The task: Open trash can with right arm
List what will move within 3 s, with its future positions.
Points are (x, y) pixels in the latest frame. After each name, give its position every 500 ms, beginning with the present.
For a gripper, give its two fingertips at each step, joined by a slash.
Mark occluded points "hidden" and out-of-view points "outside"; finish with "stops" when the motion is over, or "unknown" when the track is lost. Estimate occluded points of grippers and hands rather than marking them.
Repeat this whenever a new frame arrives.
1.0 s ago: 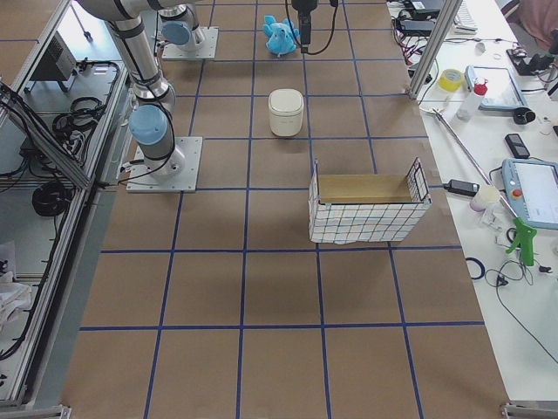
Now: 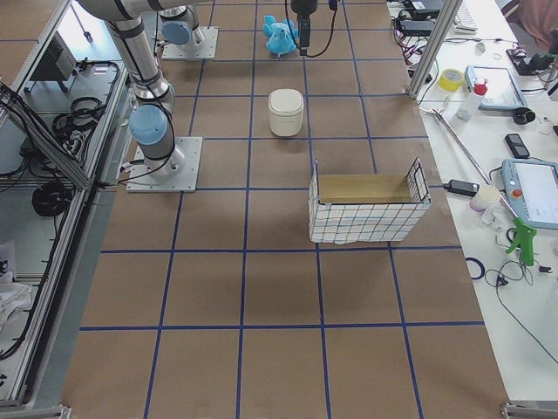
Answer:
cream trash can lid: (286, 100) (286, 100) (286, 100) (286, 100) (286, 100) (286, 93) (286, 86)
black robot gripper: (303, 56)/(303, 54) (298, 72)/(298, 71) (293, 89)/(293, 87) (289, 100)/(289, 98) (287, 108)/(287, 107) (295, 88)/(295, 86) (303, 68)/(303, 66)

